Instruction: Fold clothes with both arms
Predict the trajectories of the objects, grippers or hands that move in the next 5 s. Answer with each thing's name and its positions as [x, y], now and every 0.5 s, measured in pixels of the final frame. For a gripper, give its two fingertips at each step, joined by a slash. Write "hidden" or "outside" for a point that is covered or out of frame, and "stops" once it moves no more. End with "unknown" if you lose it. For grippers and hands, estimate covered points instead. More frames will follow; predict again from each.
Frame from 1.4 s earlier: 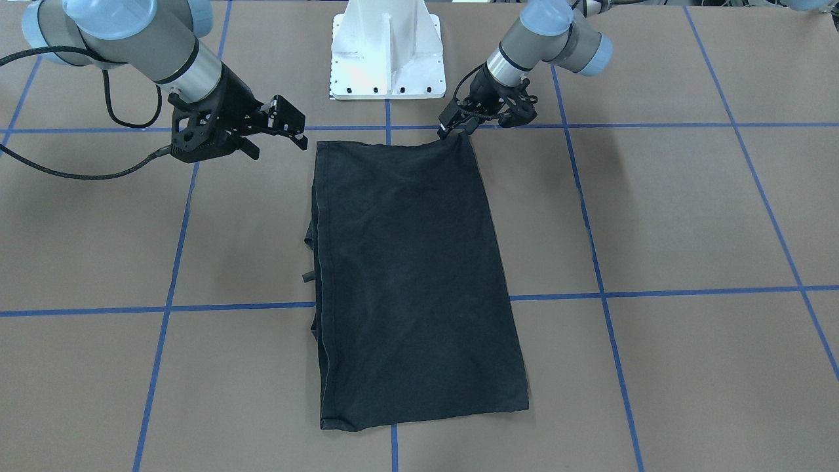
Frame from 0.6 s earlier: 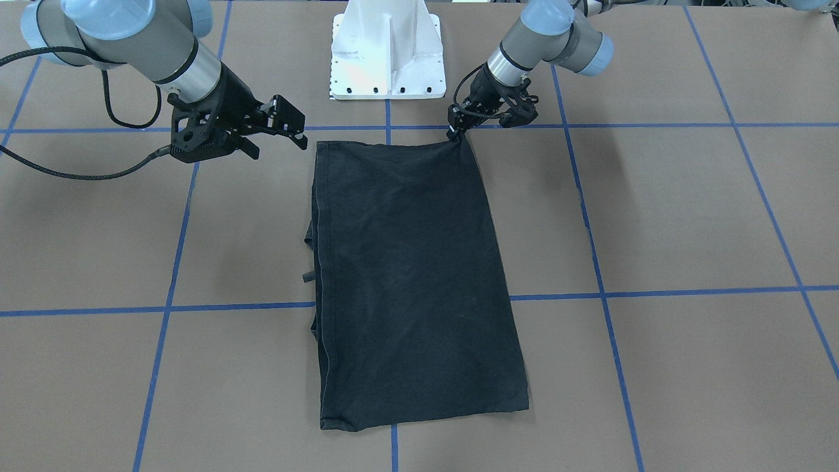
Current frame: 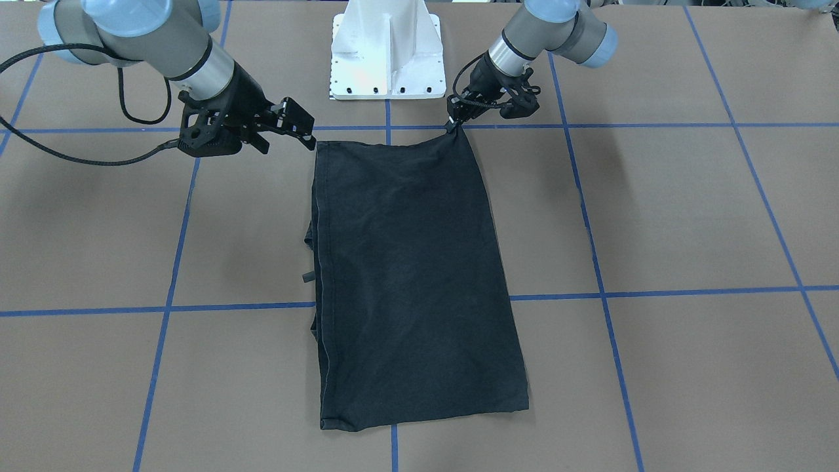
robot's right gripper: [312, 146]/[269, 150] [346, 145]/[307, 142] [355, 157]/[317, 151] [351, 157]/[314, 151] [351, 155]/[314, 149] [351, 155]/[314, 148] [350, 155]/[313, 149] [348, 155]/[311, 148] [347, 157]/[310, 150] [346, 157]/[315, 151] [335, 158]/[328, 156]

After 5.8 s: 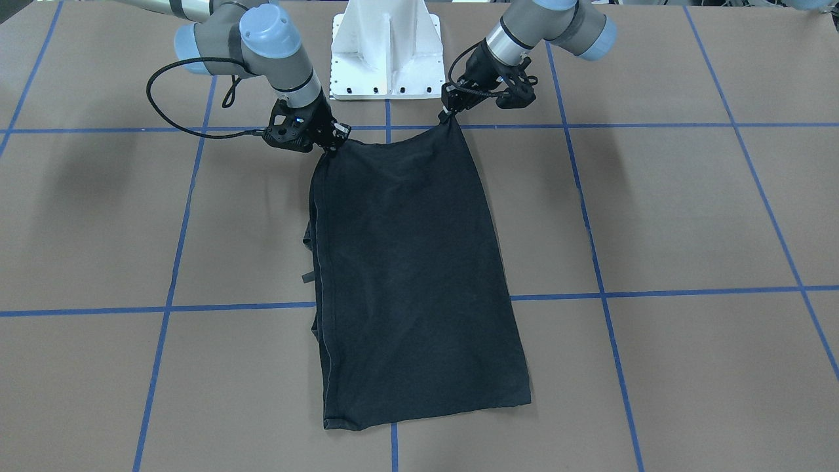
black garment: [412, 283] [396, 243] [387, 214] [384, 191] [392, 176] [394, 177] [394, 190] [394, 206] [394, 217] [393, 223] [392, 225]
robot's left gripper: [442, 119]/[441, 119] [445, 107]/[444, 107] [440, 74]/[439, 74] [436, 22]/[434, 22] [438, 28]/[436, 28] [436, 54]/[435, 54] [457, 116]/[456, 116] [465, 171]/[463, 171] [474, 205]/[473, 205] [478, 217]/[477, 217] [473, 229]/[471, 229]
robot's right gripper: [332, 149]/[331, 149] [322, 108]/[321, 108] [325, 66]/[324, 66] [329, 43]/[328, 42] [322, 67]/[321, 67] [311, 94]/[309, 94] [314, 132]/[313, 132] [314, 177]/[313, 177] [314, 214]/[313, 214] [310, 225]/[309, 224] [315, 238]/[310, 235]

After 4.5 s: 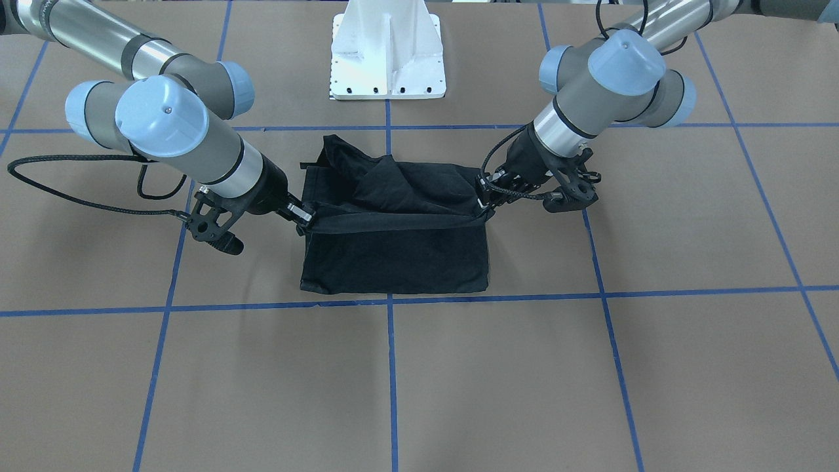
robot's left gripper: [478, 216]/[477, 216] [473, 229]/[471, 229] [499, 234]/[468, 239] [515, 238]/[478, 245] [517, 233]/[480, 240] [539, 235]/[502, 241] [563, 236]/[528, 243] stops
robot's right gripper: [310, 224]/[309, 224] [315, 237]/[310, 235] [319, 260]/[291, 241] [332, 249]/[294, 235] [378, 201]/[337, 197] [404, 161]/[358, 168] [410, 148]/[368, 164] [407, 159]/[371, 176] [404, 165]/[375, 179] [402, 163]/[379, 174] [397, 163]/[379, 173]

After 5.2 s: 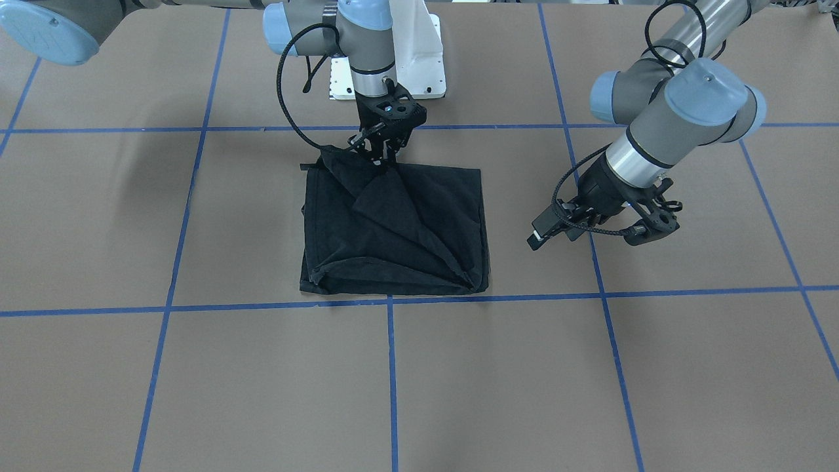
black garment: [392, 226] [393, 226] [394, 227] [394, 228] [392, 230] [387, 234] [382, 237] stops
robot's left gripper: [567, 238]/[532, 246] [567, 238]/[532, 246] [566, 238]/[531, 245] [564, 237]/[529, 244] [562, 237]/[527, 243] [561, 237]/[526, 243] [561, 237]/[525, 244] [568, 239]/[532, 245] [617, 253]/[576, 255] [738, 264]/[686, 257] [836, 270]/[780, 261]
robot's right gripper: [394, 165]/[380, 172] [384, 168]/[383, 169] [374, 167]/[373, 167] [349, 194]/[348, 194] [320, 231]/[319, 231] [307, 248]/[305, 248] [314, 251]/[284, 259] [326, 231]/[273, 246] [243, 222]/[181, 233] [99, 215]/[30, 224] outside

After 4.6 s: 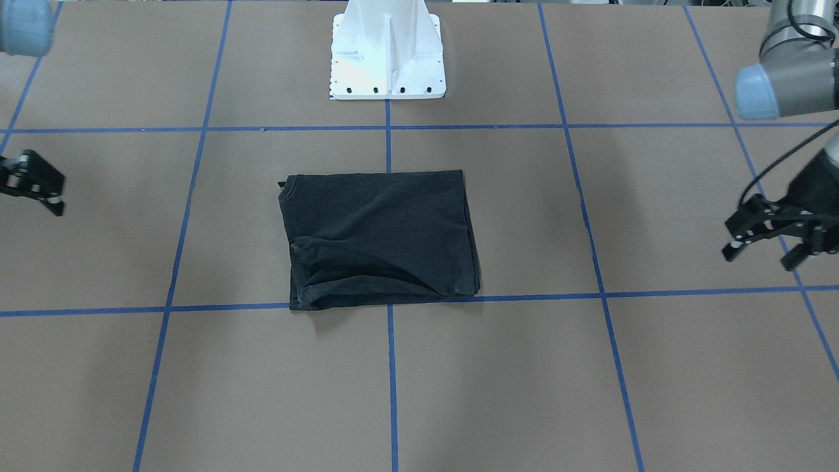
robot's left gripper: [771, 266]/[717, 257] outside/[795, 263] outside outside outside outside outside outside stops
robot's right gripper: [62, 212]/outside outside outside outside outside outside outside outside outside stops

